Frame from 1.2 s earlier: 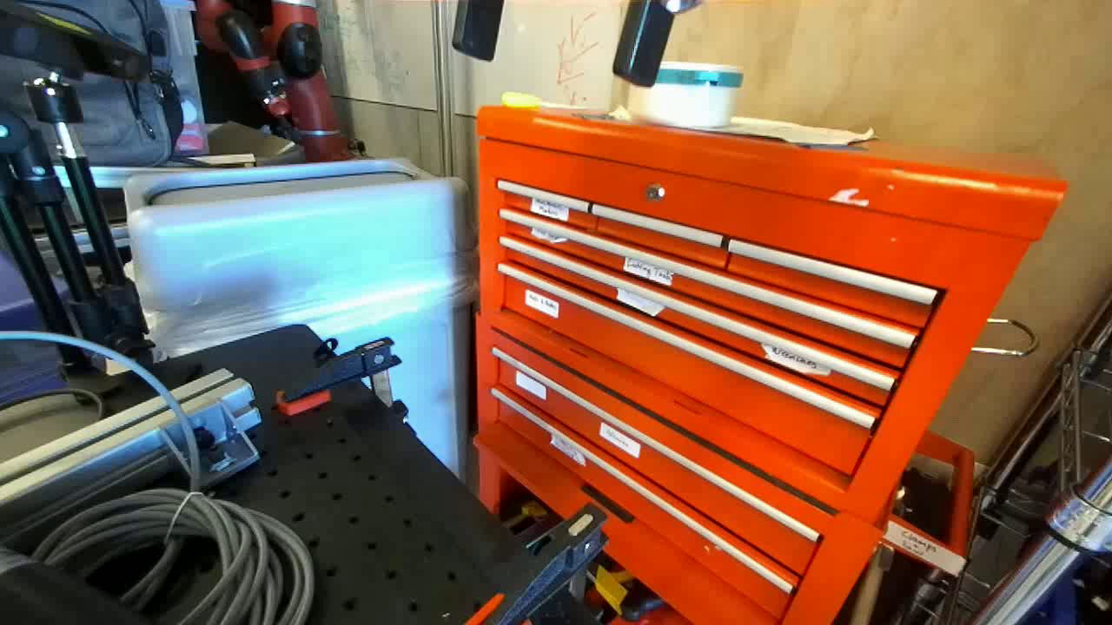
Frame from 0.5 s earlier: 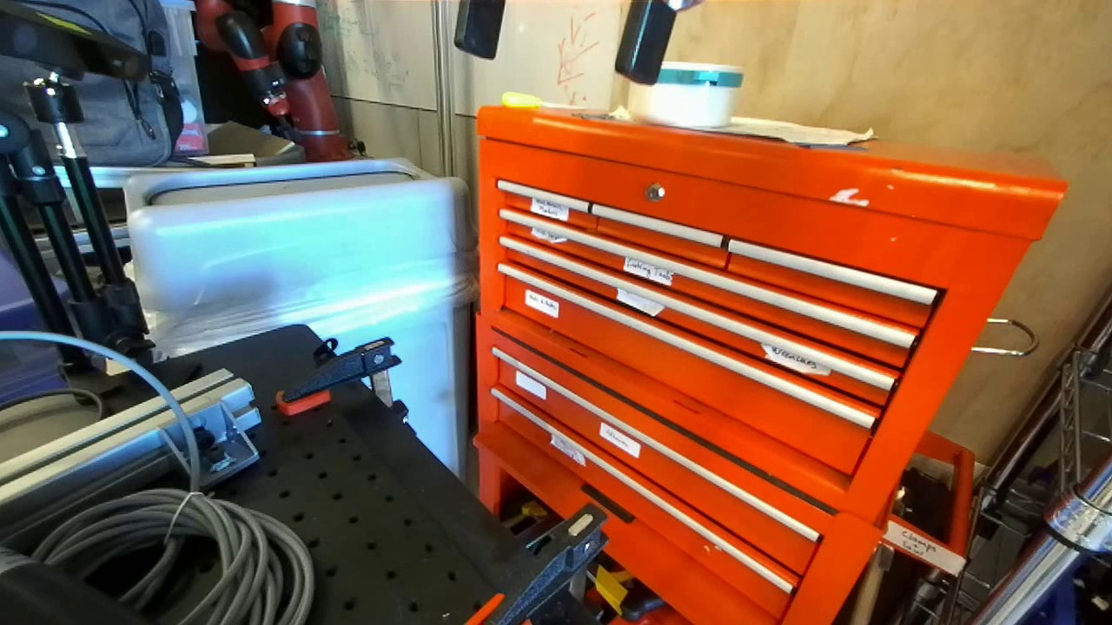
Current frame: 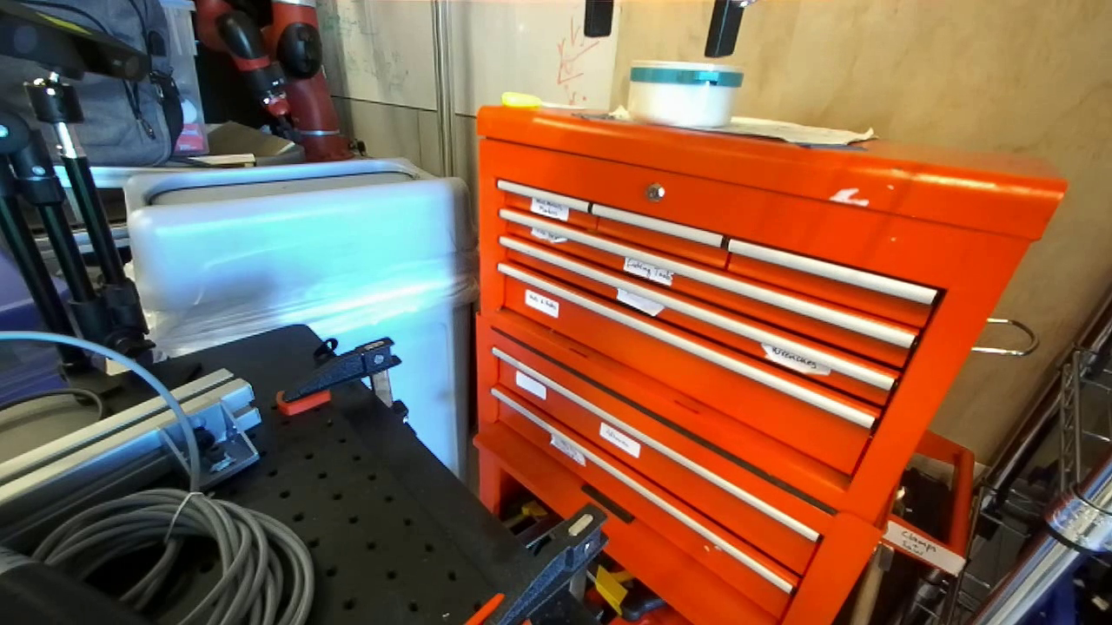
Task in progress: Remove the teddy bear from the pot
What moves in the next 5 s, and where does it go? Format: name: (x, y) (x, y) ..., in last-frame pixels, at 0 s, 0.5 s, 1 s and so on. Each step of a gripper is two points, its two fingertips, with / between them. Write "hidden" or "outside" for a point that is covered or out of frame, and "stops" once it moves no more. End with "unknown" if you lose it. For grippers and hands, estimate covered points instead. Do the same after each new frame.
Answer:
brown teddy bear: hidden hidden hidden hidden hidden hidden hidden hidden hidden (721, 16) (821, 26)
gripper: (716, 63)/(602, 44) outside outside (736, 31)/(670, 15) (727, 64)/(664, 46) (725, 75)/(662, 58) (704, 100)/(669, 90) (693, 104)/(686, 103) (689, 94)/(684, 94) (707, 39)/(702, 38) outside

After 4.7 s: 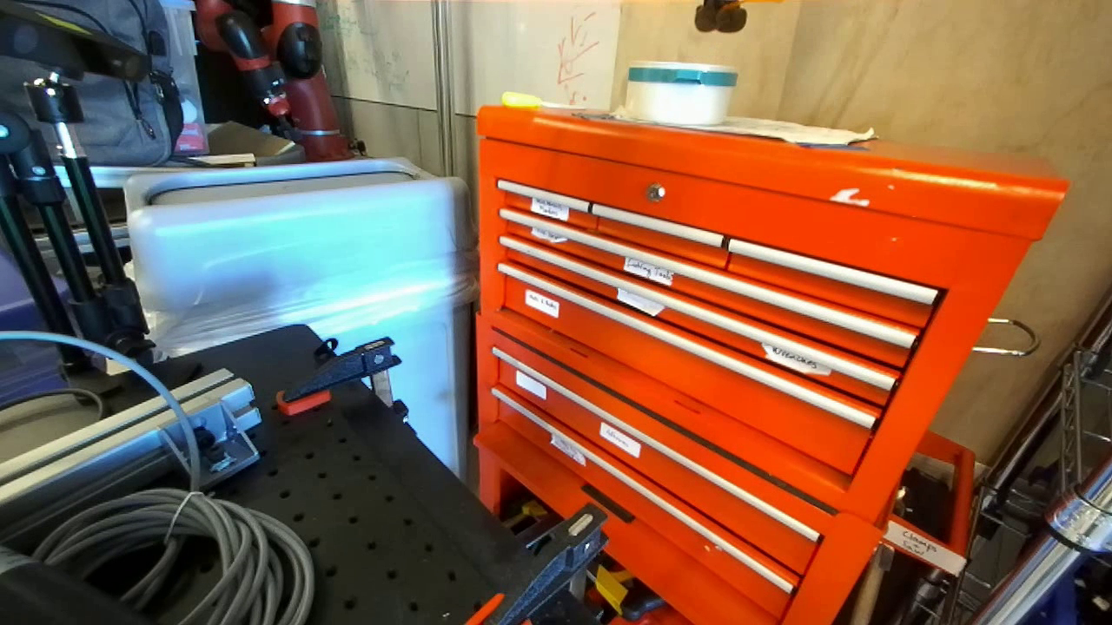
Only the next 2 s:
brown teddy bear: (721, 16) (871, 32) (995, 92) (997, 140) (989, 139)
gripper: (717, 10)/(712, 9) outside (997, 96)/(986, 96) (993, 128)/(961, 126) (982, 16)/(883, 23)

